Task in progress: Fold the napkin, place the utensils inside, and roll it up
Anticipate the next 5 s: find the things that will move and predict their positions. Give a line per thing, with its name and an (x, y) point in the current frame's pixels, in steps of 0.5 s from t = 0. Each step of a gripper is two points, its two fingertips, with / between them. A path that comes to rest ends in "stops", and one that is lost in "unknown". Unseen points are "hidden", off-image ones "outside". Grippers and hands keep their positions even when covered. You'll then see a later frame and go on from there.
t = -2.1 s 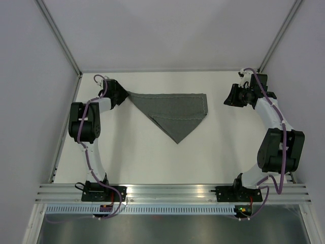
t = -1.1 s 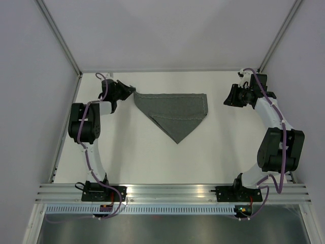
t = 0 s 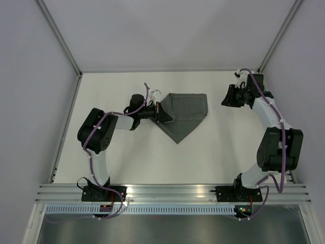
robot's left gripper: (172, 119)/(172, 119) (175, 127)/(175, 127) (175, 131)/(177, 133) (178, 133)/(180, 135) (180, 133)/(182, 135) (180, 125)/(183, 128) (158, 99)/(164, 99) (150, 110)/(156, 110) (149, 111)/(155, 110) (147, 119)/(152, 118) (149, 126)/(154, 125)
robot's right gripper: (222, 103)/(225, 103) (221, 103)/(225, 104) (221, 103)/(224, 104) (221, 103)/(224, 104) (220, 104)/(223, 104) (216, 107)/(219, 107) (206, 115)/(209, 115) (205, 120)/(208, 120) (202, 119)/(204, 119) (201, 113)/(204, 113) (201, 113)/(204, 112)

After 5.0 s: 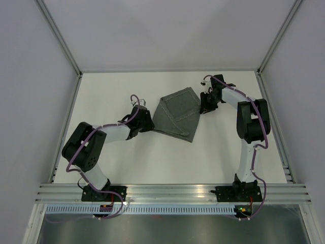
robot's left gripper: (149, 127)/(154, 126) (147, 131)/(152, 130) (143, 116)/(151, 115) (137, 100)/(146, 99) (131, 95)/(140, 94) (131, 95)/(140, 95) (134, 101)/(144, 101) (139, 116)/(146, 115) (143, 125)/(146, 124) (157, 129)/(158, 129) (152, 131)/(156, 129)
robot's right gripper: (201, 113)/(204, 112) (201, 112)/(205, 112) (207, 107)/(211, 105) (179, 125)/(183, 118) (174, 139)/(176, 130) (174, 141)/(176, 131) (176, 142)/(178, 132) (176, 141)/(178, 131) (179, 140)/(181, 129) (184, 137)/(187, 126) (188, 140)/(190, 129)

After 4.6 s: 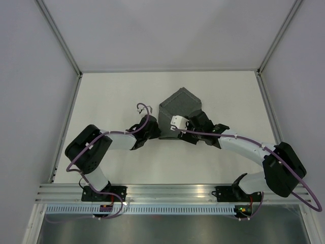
robot's left gripper: (159, 131)/(159, 130) (149, 127)/(154, 125) (143, 114)/(150, 113) (143, 113)/(150, 112) (145, 114)/(153, 115) (148, 118)/(156, 120) (152, 128)/(159, 131) (163, 132)/(170, 139) (174, 127)/(180, 137) (179, 133)/(182, 144) (180, 132)/(181, 140)
robot's right gripper: (187, 137)/(190, 126) (187, 140)/(189, 129) (186, 141)/(187, 130) (185, 141)/(186, 131) (183, 138)/(184, 131) (183, 136)/(184, 134) (184, 136)/(184, 134) (184, 136)/(184, 134) (184, 136)/(184, 135) stops

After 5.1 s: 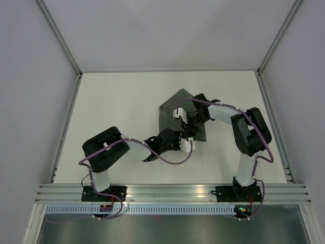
dark grey cloth napkin: (182, 118) (184, 119) (185, 121) (186, 123) (186, 123) (186, 125) stops
robot's left gripper: (180, 132)/(181, 140) (181, 138)/(181, 138) (184, 139)/(184, 139) (187, 143)/(187, 143) (186, 143)/(186, 143) (185, 145)/(185, 145) (185, 146)/(185, 146) (184, 147)/(184, 147) (184, 147)/(184, 147) (179, 140)/(181, 142) (178, 130)/(181, 134)
robot's right gripper: (186, 138)/(186, 136) (186, 138)/(186, 137) (188, 141)/(188, 138) (192, 145)/(193, 139) (197, 141)/(199, 134) (205, 134)/(209, 127) (194, 148)/(196, 135) (189, 151)/(189, 138) (188, 147)/(188, 145) stops

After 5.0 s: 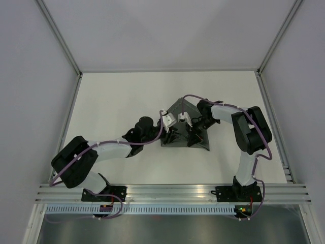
dark grey cloth napkin: (184, 127) (186, 130) (190, 132) (191, 132) stops
robot's left gripper: (178, 130)/(181, 134) (185, 143)/(187, 151) (188, 145)/(189, 154) (192, 149)/(192, 154) (194, 153)/(194, 154) (196, 153)/(196, 155) (196, 155)/(196, 156) (195, 154)/(195, 155) (195, 154)/(195, 154) (195, 153)/(195, 154) (193, 151)/(194, 152)
robot's right gripper: (188, 145)/(188, 144) (190, 149)/(190, 149) (193, 151)/(193, 151) (194, 151)/(194, 151) (195, 152)/(195, 152) (197, 151)/(197, 149) (202, 133)/(203, 131) (209, 140)/(210, 135) (201, 154)/(201, 147) (196, 157)/(196, 151) (194, 153)/(194, 151)

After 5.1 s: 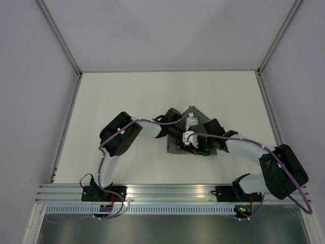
robot's left gripper: (193, 151)/(193, 152) (190, 143)/(191, 144) (180, 134)/(182, 136) (185, 139)/(187, 145) (188, 144)/(189, 154) (193, 149)/(193, 153) (198, 152)/(198, 155) (196, 153)/(196, 156) stops
robot's right gripper: (194, 153)/(194, 151) (193, 152)/(193, 150) (193, 151)/(193, 149) (193, 152)/(193, 151) (193, 152)/(193, 152) (194, 152)/(194, 152) (198, 152)/(199, 150) (206, 131)/(209, 125) (205, 146)/(209, 135) (200, 155)/(201, 144) (198, 157)/(199, 146)

